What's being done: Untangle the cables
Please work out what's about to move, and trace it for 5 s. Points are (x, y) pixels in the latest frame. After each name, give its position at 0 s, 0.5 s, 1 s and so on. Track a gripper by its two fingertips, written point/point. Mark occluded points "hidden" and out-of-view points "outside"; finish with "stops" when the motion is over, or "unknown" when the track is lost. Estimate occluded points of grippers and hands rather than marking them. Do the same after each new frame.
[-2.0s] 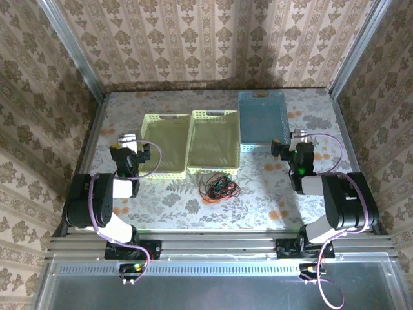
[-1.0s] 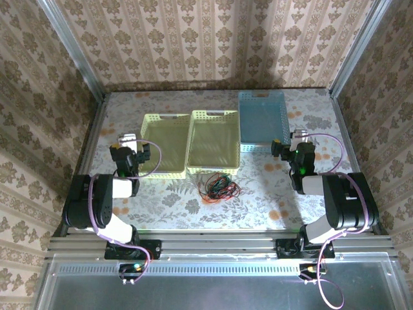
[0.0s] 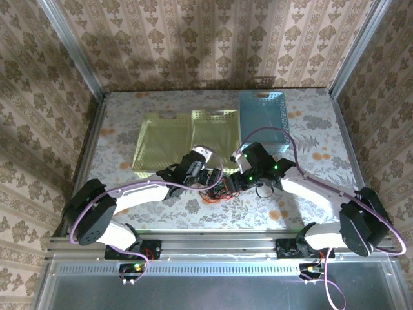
tangle of red and green cables: (219, 188) (220, 189) (226, 189) (235, 189) (244, 189) (258, 184) (272, 178) (276, 177) (274, 177) (272, 179) (269, 181)
black cable: (221, 185) (222, 185) (227, 186) (235, 185) (243, 184) (258, 179) (273, 173) (278, 172) (278, 173) (276, 173) (273, 172)
black cable: (223, 187) (224, 187) (231, 186) (240, 183) (248, 181) (264, 174) (280, 167) (286, 167) (288, 173) (287, 172) (281, 173)
black cable: (217, 187) (219, 187) (224, 187) (233, 187) (241, 186) (256, 181) (270, 176) (276, 175) (275, 178) (274, 179) (272, 182)
black cable: (217, 184) (218, 184) (223, 185) (232, 185) (240, 184) (254, 179) (269, 173) (273, 172) (271, 174) (270, 175) (266, 177)
robot's left gripper: (197, 161)/(217, 170) (198, 165)/(218, 175) (201, 169)/(220, 183) (213, 173)/(228, 189) (226, 178)/(234, 189) (227, 177)/(236, 190) (226, 175)/(236, 188) (245, 163)/(257, 183) (266, 164)/(273, 179) (270, 172)/(270, 173) (266, 166)/(266, 167)
robot's right gripper: (227, 186)/(235, 182) (223, 194)/(229, 192) (230, 188)/(231, 188) (242, 175)/(242, 175) (252, 170)/(252, 170) (267, 159)/(267, 159) (290, 147)/(290, 147) (282, 147)/(283, 147) (298, 157)/(299, 157) (295, 165)/(303, 172) (289, 166)/(298, 173)

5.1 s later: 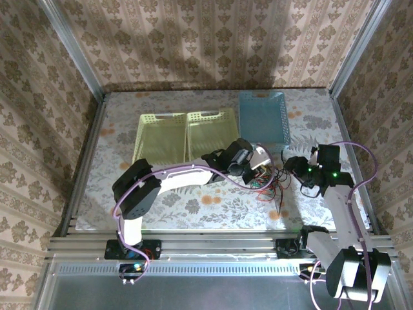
tangle of red and green cables: (268, 182) (260, 185) (251, 187) (254, 186) (257, 182) stops
black cable: (272, 172) (265, 169) (259, 165) (256, 162) (245, 148) (236, 141) (242, 150) (246, 153) (247, 153) (252, 146) (259, 134)
black cable: (280, 174) (274, 175) (264, 175) (266, 175) (271, 177) (276, 178) (279, 177) stops
black cable: (271, 183) (264, 183) (254, 183) (255, 182) (257, 179) (252, 178) stops
black cable: (265, 178) (257, 181) (249, 183) (251, 181) (253, 176) (249, 174) stops
robot's left gripper: (264, 169)/(264, 169) (261, 161)/(261, 161) (255, 156)/(256, 156) (252, 155)/(252, 155) (228, 131)/(229, 132) (228, 130)/(228, 130) (240, 142)/(240, 143) (243, 147)/(243, 147) (243, 147)/(243, 148) (241, 145)/(241, 145) (247, 154)/(247, 155)
robot's right gripper: (287, 165)/(294, 172) (286, 164)/(294, 172) (260, 179)/(271, 186) (263, 181)/(266, 183) (271, 182)/(274, 183) (270, 172)/(280, 178) (257, 150)/(266, 151) (250, 144)/(258, 146) (246, 145)/(255, 148) (243, 140)/(250, 148) (251, 137)/(251, 137)

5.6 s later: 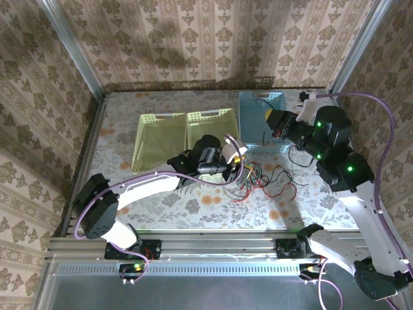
tangle of red and green cables: (257, 181) (257, 181) (257, 181) (257, 181) (257, 181) (260, 181) (265, 181) (269, 181) (272, 181) (271, 180) (261, 174)
black cable: (268, 120) (264, 123) (260, 125) stops
black cable: (279, 176) (279, 176) (279, 176) (279, 176) (279, 176) (279, 174) (281, 171) (282, 167) (280, 165) (280, 163) (284, 157)
black cable: (252, 178) (249, 181) (245, 183) (244, 184) (244, 184) (247, 184) (253, 185) (260, 185) (267, 184) (267, 180) (255, 169)
black cable: (250, 174) (250, 174) (250, 174) (250, 174) (250, 174) (253, 175) (258, 176) (263, 177) (267, 178) (265, 175) (252, 164)
robot's left gripper: (244, 158)/(251, 169) (234, 161)/(244, 171) (230, 156)/(240, 165) (228, 155)/(239, 164) (236, 159)/(246, 169) (237, 159)/(246, 170) (250, 164)/(258, 175) (256, 173)/(260, 179) (261, 173)/(267, 183) (264, 176)/(264, 177) (251, 171)/(251, 172)
robot's right gripper: (268, 112)/(268, 112) (273, 99)/(274, 99) (262, 108)/(273, 113) (270, 149)/(282, 155) (268, 168)/(279, 173) (269, 167)/(275, 170) (279, 159)/(279, 159) (287, 147)/(287, 147) (283, 142)/(283, 143) (291, 139)/(291, 139) (327, 137)/(327, 138)

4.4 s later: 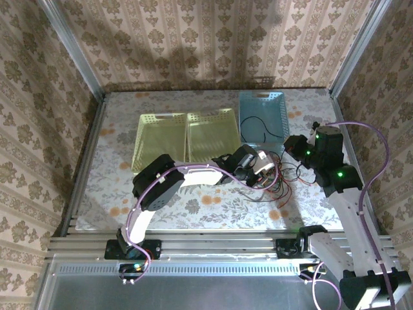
tangle of red and green cables: (274, 181) (262, 172) (256, 180) (252, 181) (249, 183) stops
black cable: (279, 164) (281, 156) (297, 161) (308, 140) (320, 119) (285, 103) (269, 120) (259, 126) stops
black cable: (270, 183) (256, 167) (252, 178) (250, 179) stops
black cable: (268, 178) (254, 163) (247, 169) (244, 171) (241, 173) stops
robot's left gripper: (265, 177)/(266, 178) (252, 170)/(253, 171) (244, 175)/(245, 176) (238, 178)/(239, 179) (235, 180)/(236, 180) stops
robot's right gripper: (287, 140)/(287, 141) (320, 137)/(321, 137) (354, 133)/(354, 134) (363, 118)/(363, 118) (347, 78)/(348, 79) (300, 57)/(301, 57) (286, 82)/(287, 82) (260, 124)/(261, 124) (265, 123)/(278, 126) (264, 173)/(275, 177) (264, 175)/(274, 180)

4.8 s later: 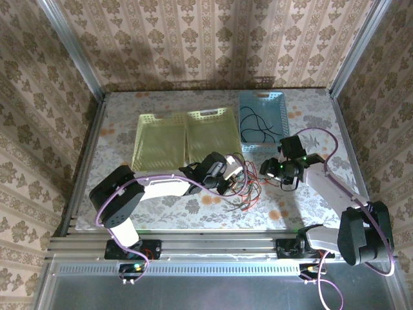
black cable: (248, 180) (248, 180) (260, 180) (264, 183) (268, 186) (270, 188) (271, 188) (272, 188) (280, 184) (307, 181) (340, 182)
robot's right gripper: (263, 172)/(273, 176) (274, 180)/(275, 181) (300, 175)/(301, 176) (335, 183)/(335, 183) (333, 184)/(333, 184) (293, 183)/(305, 191) (271, 179)/(283, 185) (275, 184)/(281, 189) (296, 176)/(296, 176) (361, 175)/(361, 176) (399, 160)/(399, 160)

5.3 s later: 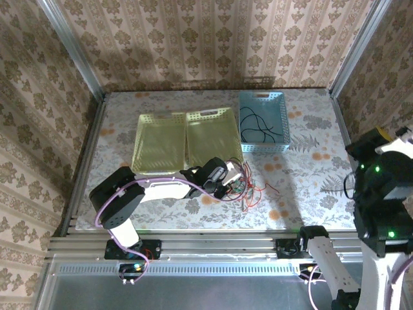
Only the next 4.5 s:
tangle of red and green cables: (247, 186) (247, 186) (247, 186) (247, 186) (247, 186) (246, 186) (246, 186) (247, 185) (252, 181) (259, 175)
black cable: (360, 181) (292, 89) (269, 107) (265, 128) stops
black cable: (238, 176) (238, 176) (238, 176) (238, 176) (238, 176) (238, 175) (239, 173) (245, 168) (270, 155) (285, 153)
robot's left gripper: (230, 186)/(230, 187) (232, 184)/(232, 185) (232, 184)/(232, 185) (232, 184)/(232, 185) (231, 184)/(232, 185) (232, 184)/(232, 185) (233, 184)/(233, 185) (233, 184)/(233, 184) (236, 180)/(236, 180) (242, 175)/(242, 175)
robot's right gripper: (377, 128)/(377, 128) (325, 48)/(325, 48) (277, 78)/(277, 78) (262, 126)/(262, 126) (263, 124)/(276, 126) (244, 164)/(253, 165) (238, 162)/(243, 163) (259, 146)/(259, 146) (316, 133)/(317, 133) (337, 129)/(337, 129)

